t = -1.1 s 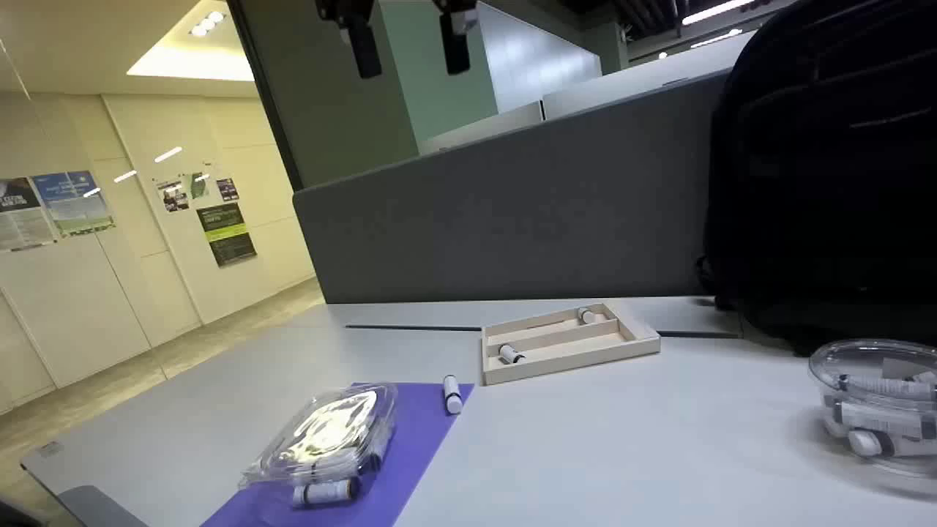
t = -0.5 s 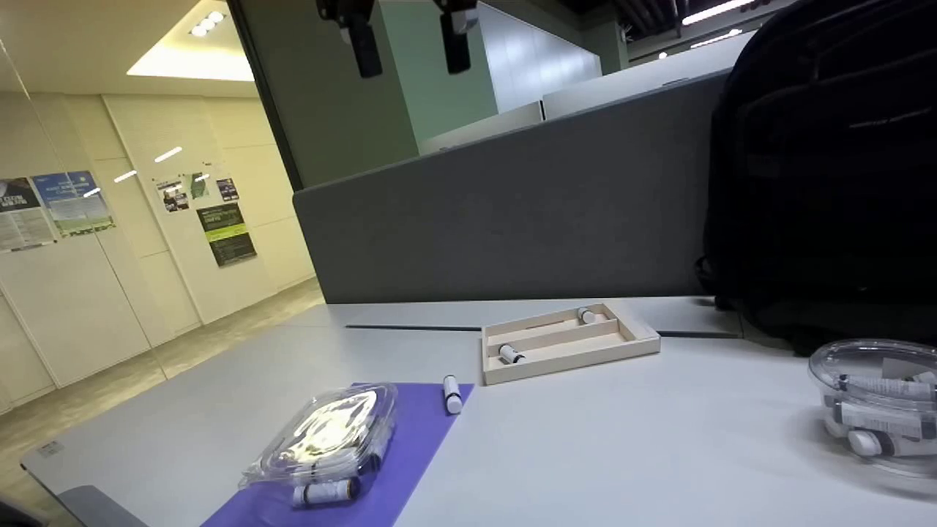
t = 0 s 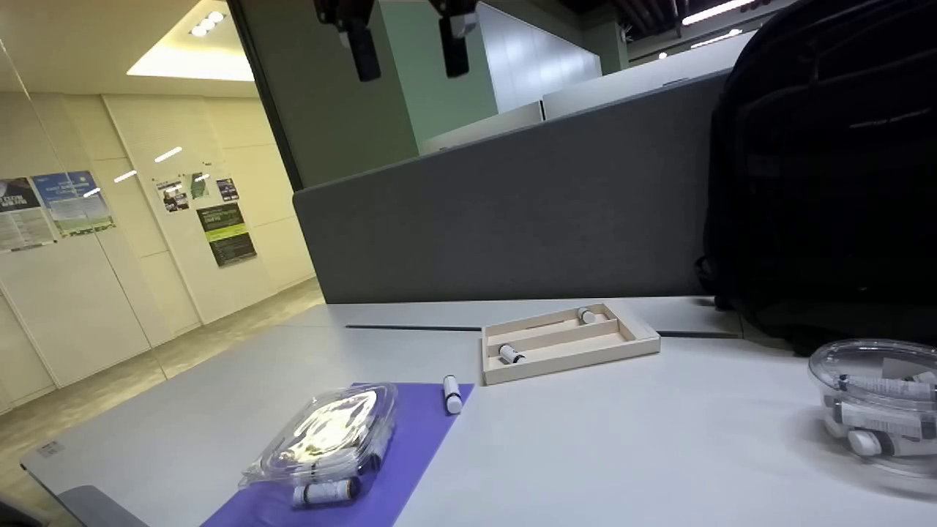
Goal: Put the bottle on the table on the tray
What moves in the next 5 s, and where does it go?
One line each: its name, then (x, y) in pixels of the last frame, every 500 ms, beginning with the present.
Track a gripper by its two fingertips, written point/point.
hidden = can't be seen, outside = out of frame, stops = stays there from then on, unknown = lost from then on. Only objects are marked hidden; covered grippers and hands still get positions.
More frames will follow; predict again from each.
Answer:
small white bottle with dark band: (452, 394) (452, 394) (452, 394) (452, 394) (452, 394) (452, 394) (452, 394) (452, 394) (455, 383) (458, 367) (479, 345)
black two-finger gripper: (369, 79)/(457, 75) (382, 173)/(459, 170) (384, 266)/(449, 258) (393, 303)/(458, 291) (403, 339)/(467, 324) (409, 374)/(472, 356) (415, 400)/(476, 381) (425, 409)/(477, 391) (436, 397)/(475, 384) (447, 377)/(472, 369) (472, 352)/(489, 347)

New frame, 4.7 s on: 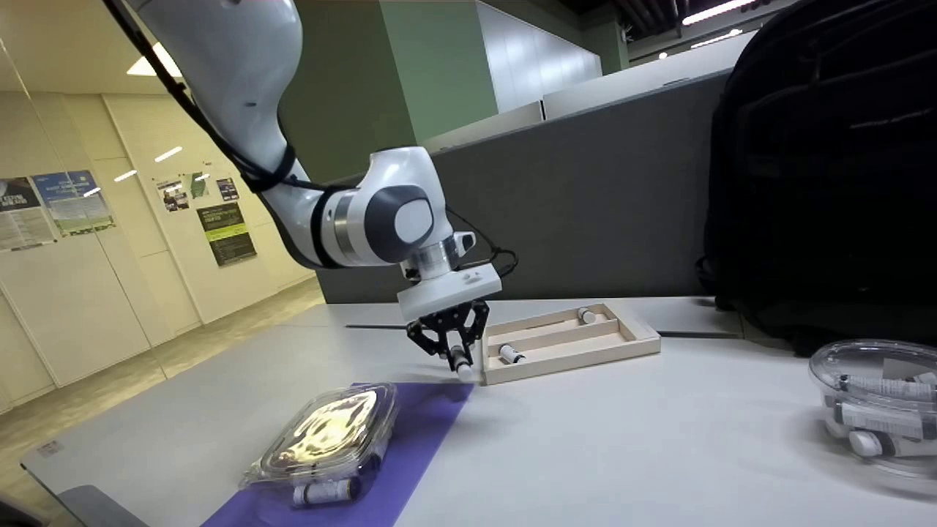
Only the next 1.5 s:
small white bottle with dark band: (460, 360) (496, 333) (522, 337) (536, 348)
black two-finger gripper: (452, 367)/(470, 362) (489, 339)/(506, 334) (515, 343)/(533, 339) (514, 344)/(543, 339)

